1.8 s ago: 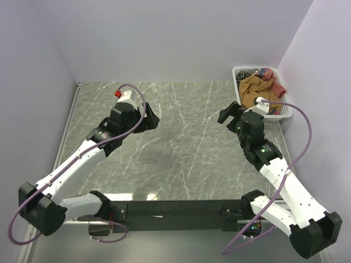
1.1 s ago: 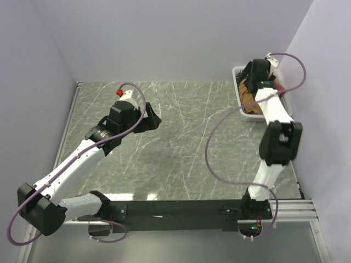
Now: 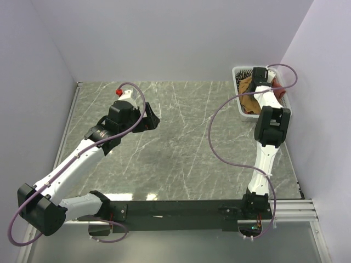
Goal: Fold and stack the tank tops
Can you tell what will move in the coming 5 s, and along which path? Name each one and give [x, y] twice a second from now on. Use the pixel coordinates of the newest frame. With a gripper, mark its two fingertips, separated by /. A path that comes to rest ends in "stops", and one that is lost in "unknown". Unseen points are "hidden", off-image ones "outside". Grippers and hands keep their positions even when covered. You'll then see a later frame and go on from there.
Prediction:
tan tank top: [260, 94] [259, 92] [240, 85] [196, 111] [175, 137] [175, 142] [175, 142] [175, 142] [174, 141] [171, 139] [169, 139]
robot's left gripper: [142, 123]/[159, 120] [142, 123]/[159, 121] [140, 122]/[157, 119] [136, 118]/[153, 113] [151, 144]/[158, 141] [158, 166]/[165, 164] [156, 172]/[164, 169] [159, 172]/[159, 171] [149, 156]/[149, 156] [142, 151]/[142, 151] [139, 146]/[139, 146]
robot's right gripper: [252, 95]/[257, 98] [260, 86]/[260, 86] [253, 33]/[253, 33] [220, 39]/[220, 39] [202, 123]/[214, 126] [205, 127]/[215, 131] [210, 125]/[220, 129] [215, 126]/[224, 130] [213, 133]/[220, 136] [211, 135]/[217, 138] [213, 139]/[213, 139]

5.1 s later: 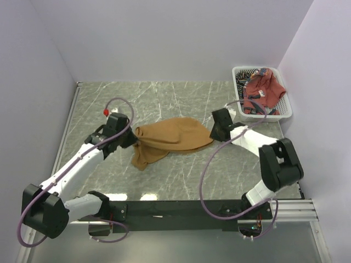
tan tank top: [169, 139] [175, 107] [173, 81] [172, 78] [170, 109] [169, 124] [169, 127] [169, 127] [168, 127] [172, 132] [173, 134]
robot's left gripper: [138, 139]/[138, 139] [127, 87]/[127, 87] [111, 41]/[111, 41] [114, 14]/[114, 14] [125, 109]/[125, 109] [126, 150]/[133, 142] [118, 117]/[122, 111] [113, 110]/[117, 105] [116, 116]/[120, 112] [127, 134]/[131, 129] [132, 134]/[135, 131]
robot's right gripper: [214, 136]/[214, 136] [233, 63]/[233, 63] [240, 35]/[240, 35] [224, 15]/[224, 15] [216, 113]/[216, 113] [217, 141]/[227, 147] [153, 150]/[158, 149] [130, 162]/[135, 161] [134, 165]/[136, 164] [156, 179]/[156, 179] [155, 182]/[155, 181]

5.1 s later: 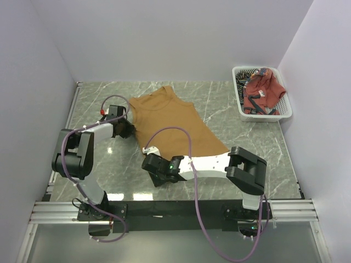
tan tank top: [173, 134] [172, 135] [172, 135] [167, 137] [165, 139] [168, 139] stops
robot's left gripper: [133, 133]/[135, 130] [132, 132]/[132, 132] [132, 132]/[132, 132] [125, 134]/[125, 134] [127, 124]/[127, 124] [144, 119]/[144, 119] [148, 122]/[148, 122] [149, 122]/[149, 122] [150, 124]/[152, 123] [149, 121]/[158, 118] [135, 113]/[139, 109]
robot's right gripper: [154, 182]/[156, 181] [148, 185]/[152, 182] [150, 184]/[151, 184] [144, 189]/[144, 189] [149, 180]/[149, 180] [162, 178]/[162, 178] [170, 177]/[170, 177] [173, 177]/[173, 177] [175, 176]/[175, 176] [177, 176]/[182, 175] [156, 175]/[160, 173]

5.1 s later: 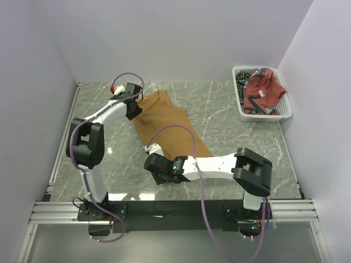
tan tank top: [170, 139] [170, 139] [165, 142] [160, 146] [160, 146] [160, 146] [160, 146] [161, 147] [164, 148] stops
robot's left gripper: [134, 117]/[137, 114] [135, 121]/[137, 120] [133, 116]/[135, 115] [130, 114]/[138, 112] [131, 100]/[139, 97] [166, 137]/[173, 135] [176, 146]/[183, 145] [188, 168]/[194, 169] [191, 191]/[196, 192] [194, 192]/[195, 192] [191, 186]/[191, 186]
robot's right gripper: [156, 178]/[161, 175] [160, 181]/[161, 180] [143, 186]/[143, 186] [131, 188]/[139, 183] [164, 136]/[171, 135] [187, 123]/[192, 123] [183, 123]/[187, 123] [191, 127]/[191, 127] [199, 132]/[199, 132] [199, 132]/[199, 132] [200, 130]/[200, 130]

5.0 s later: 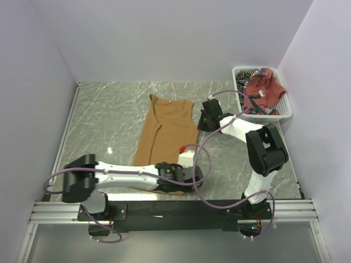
robot's left gripper: [189, 185]/[189, 185] [167, 180]/[167, 180] [152, 182]/[152, 182] [149, 186]/[149, 186] [148, 187]/[149, 187] [143, 178]/[150, 176] [143, 177]/[148, 176] [144, 181]/[146, 180] [144, 180]/[144, 180] [145, 180]/[145, 180] [147, 182]/[147, 182]
robot's right gripper: [199, 128]/[199, 128] [182, 122]/[182, 122] [172, 125]/[172, 125] [167, 125]/[167, 125] [165, 126]/[169, 126] [159, 121]/[164, 121] [156, 125]/[161, 125] [157, 126]/[160, 126] [158, 126]/[158, 126] [160, 126]/[160, 126] [163, 127]/[163, 127]

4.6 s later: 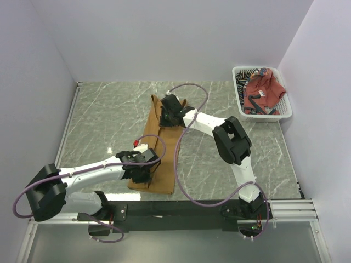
tan tank top: [160, 146] [161, 147] [161, 148] [161, 148] [163, 146] [169, 138] [174, 131] [175, 129] [175, 129] [177, 135] [177, 140]
robot's left gripper: [146, 181]/[146, 181] [148, 182]/[148, 182] [143, 178]/[155, 177] [141, 150]/[151, 147] [133, 138]/[141, 133] [135, 131]/[143, 127] [139, 132]/[148, 128] [135, 154]/[144, 150] [138, 161]/[142, 159] [151, 167]/[151, 167] [154, 184]/[154, 184]
robot's right gripper: [161, 125]/[161, 125] [164, 128]/[164, 128] [163, 126]/[169, 127] [169, 123]/[177, 124] [160, 129]/[169, 130] [164, 125]/[171, 125] [180, 109]/[189, 108] [178, 106]/[189, 107] [180, 157]/[190, 158] [182, 173]/[192, 176] [190, 175]/[199, 178]

